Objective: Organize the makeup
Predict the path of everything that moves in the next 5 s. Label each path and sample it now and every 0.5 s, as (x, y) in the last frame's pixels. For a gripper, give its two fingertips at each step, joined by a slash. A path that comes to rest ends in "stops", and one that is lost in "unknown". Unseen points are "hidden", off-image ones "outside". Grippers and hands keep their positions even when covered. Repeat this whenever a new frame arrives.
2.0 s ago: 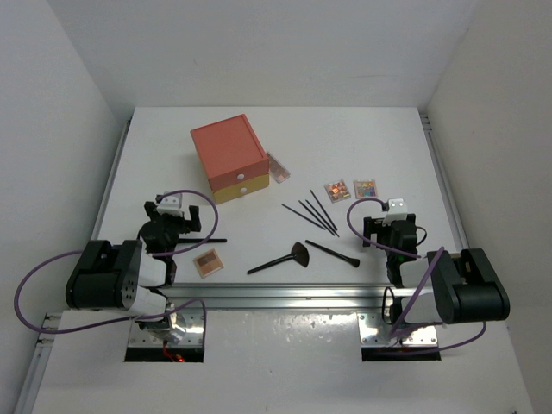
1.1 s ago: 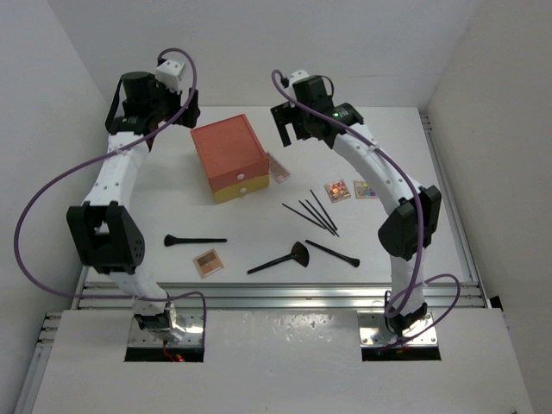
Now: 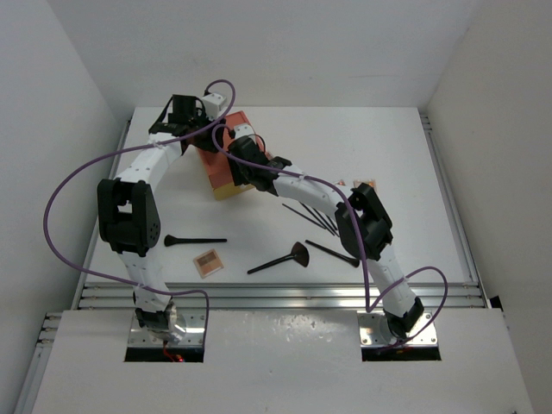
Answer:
red drawer with white knob: (231, 154) (231, 154) (231, 152) (241, 177) (246, 183) stops
large black powder brush: (195, 241) (195, 241) (195, 241) (195, 241) (195, 241) (195, 241) (195, 241) (192, 231) (177, 197) (230, 159) (244, 172)
robot's left gripper: (213, 140)/(224, 145) (213, 140)/(224, 145) (213, 139)/(224, 144) (213, 139)/(224, 143) (208, 127)/(227, 138) (178, 167)/(186, 184) (184, 228)/(190, 247) (189, 237)/(189, 237) (170, 204)/(171, 206) (229, 150)/(230, 152) (236, 178)/(239, 180)
robot's right gripper: (238, 174)/(250, 170) (234, 171)/(245, 168) (239, 172)/(243, 170) (252, 196)/(256, 194) (248, 216)/(272, 198) (273, 229)/(295, 207) (288, 236)/(311, 216) (292, 241)/(315, 222) (294, 239)/(317, 221) (297, 237)/(321, 220) (298, 237)/(323, 220)

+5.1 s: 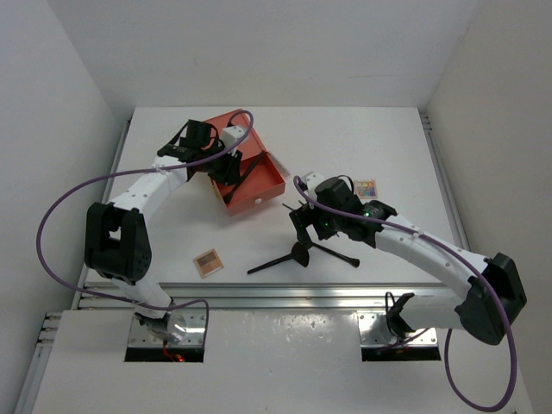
black fan brush: (281, 260) (281, 260) (281, 260) (281, 260) (279, 204) (271, 160) (248, 169) (244, 184) stops
thin black makeup brush: hidden hidden hidden (323, 210) (323, 210) (323, 210) (323, 210) (324, 209) (326, 209) (326, 205) (309, 183)
robot's left gripper: (236, 176)/(242, 181) (241, 170)/(247, 177) (279, 241)/(280, 260) (279, 253)/(281, 266) (282, 254)/(282, 256) (264, 146)/(265, 147) (248, 168)/(249, 169) (242, 181)/(247, 185) (244, 159)/(253, 167) (246, 152)/(251, 162) (276, 164)/(271, 182)
robot's right gripper: (299, 238)/(324, 221) (301, 239)/(327, 222) (336, 228)/(368, 222) (348, 246)/(379, 244) (347, 248)/(375, 245) (341, 213)/(352, 211) (329, 212)/(338, 211) (320, 209)/(329, 207) (325, 210)/(329, 209) (328, 205)/(328, 204) (309, 184)/(309, 184)

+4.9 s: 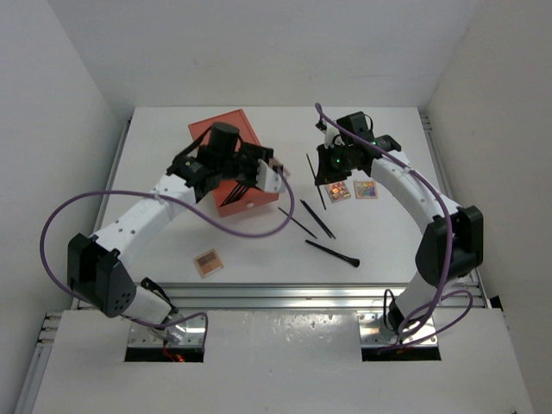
medium black blush brush: (333, 253) (333, 253) (333, 253) (333, 253) (333, 253) (333, 253) (334, 252) (336, 251) (331, 238) (293, 208) (276, 200)
thin black makeup brush: (316, 181) (281, 191) (275, 187) (244, 177) (241, 186) (241, 188) (241, 188) (241, 188) (241, 188) hidden hidden
thin black makeup brush: (319, 219) (319, 219) (319, 219) (319, 219) (319, 219) (319, 219) (319, 219) (320, 218) (325, 212) (333, 206) (334, 205)
thin black makeup brush: (316, 219) (316, 219) (316, 219) (316, 219) (316, 219) (316, 219) (316, 219) (316, 218) (321, 215) (325, 212) (326, 211)
robot's left gripper: (270, 153)/(267, 172) (286, 172)/(279, 185) (275, 182)/(275, 182) (250, 165)/(250, 166) (241, 185)/(241, 187) (237, 177)/(244, 189) (240, 158)/(249, 169) (239, 155)/(248, 167) (251, 160)/(257, 177) (282, 178)/(274, 202) (280, 195)/(277, 200)
robot's right gripper: (316, 183)/(317, 183) (280, 189)/(281, 189) (274, 188)/(278, 189) (321, 174)/(336, 178) (325, 193)/(342, 195) (326, 216)/(341, 214) (333, 255)/(350, 245) (340, 260)/(344, 258) (338, 250)/(339, 249) (294, 215)/(295, 215) (280, 209)/(280, 209)

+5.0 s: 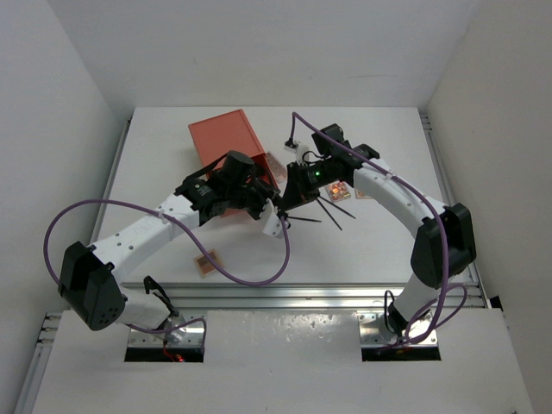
medium black blush brush: (276, 200) (270, 197) (246, 188) (248, 192) (250, 195) (250, 195) hidden hidden hidden hidden (250, 195)
thin black makeup brush: (296, 218) (296, 218) (296, 218) (296, 218) (296, 218) (296, 218) (296, 218) (296, 218) (298, 217) (262, 190) (242, 179)
robot's left gripper: (281, 193)/(278, 200) (275, 197)/(273, 201) (257, 182)/(257, 185) (244, 184)/(247, 190) (244, 157)/(251, 171) (316, 192)/(317, 208) (307, 204)/(311, 220) (306, 218)/(307, 224) (318, 214)/(318, 214) (288, 150)/(288, 150) (255, 175)/(255, 175)
robot's right gripper: (280, 209)/(280, 209) (277, 205)/(279, 206) (305, 172)/(321, 178) (330, 203)/(350, 206) (333, 218)/(351, 218) (347, 207)/(367, 211) (350, 220)/(371, 223) (351, 220)/(372, 224) (354, 220)/(376, 223) stops

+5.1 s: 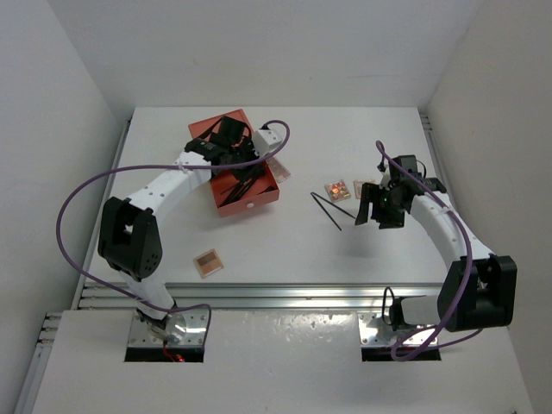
thin black makeup brush: (241, 180) (244, 187) (246, 190) stops
thin black makeup brush: (334, 205) (334, 205) (334, 205) (334, 205) (331, 197) (322, 171) (253, 165) (244, 178) (247, 187) (250, 194) (250, 195)
robot's left gripper: (254, 173)/(255, 174) (260, 150)/(268, 164) (300, 148)/(304, 159) (240, 132)/(249, 141) (224, 134)/(234, 142) (219, 141)/(229, 149) (189, 160)/(199, 164) (177, 160)/(188, 163) (178, 160)/(189, 163) (182, 162)/(193, 165) (182, 162)/(194, 166)
robot's right gripper: (357, 223)/(378, 226) (356, 222)/(379, 226) (347, 201)/(360, 200) (339, 215)/(351, 209) (344, 212)/(345, 212) (340, 191)/(341, 190) (260, 160)/(260, 159) (257, 176)/(257, 174) (255, 171)/(263, 151) (308, 187)/(327, 176) (321, 217)/(332, 212)

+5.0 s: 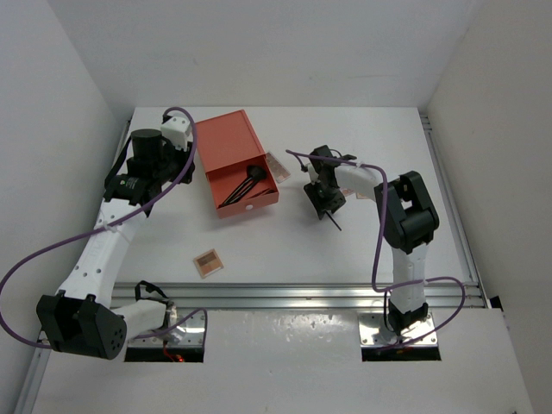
red drawer with white knob: (241, 185) (241, 185) (241, 185) (241, 185) (241, 185) (241, 184) (241, 178) (231, 155) stops
thin black makeup brush: (326, 211) (324, 206) (257, 161) (244, 175) (233, 192) (233, 192) (235, 188) hidden hidden hidden hidden
robot's left gripper: (182, 162)/(194, 166) (181, 162)/(193, 165) (181, 163)/(193, 166) (180, 164)/(192, 167) (193, 146)/(208, 151) (209, 142)/(219, 145) (212, 148)/(222, 152) (215, 147)/(223, 151) stops
robot's right gripper: (321, 217)/(332, 212) (326, 211)/(326, 211) (264, 158)/(264, 157) (250, 179)/(251, 175) (244, 165)/(250, 150) (269, 198)/(269, 198) (255, 198)/(255, 198) (244, 175)/(245, 175) (239, 179)/(248, 177) (233, 181)/(244, 179) (237, 183)/(246, 181)

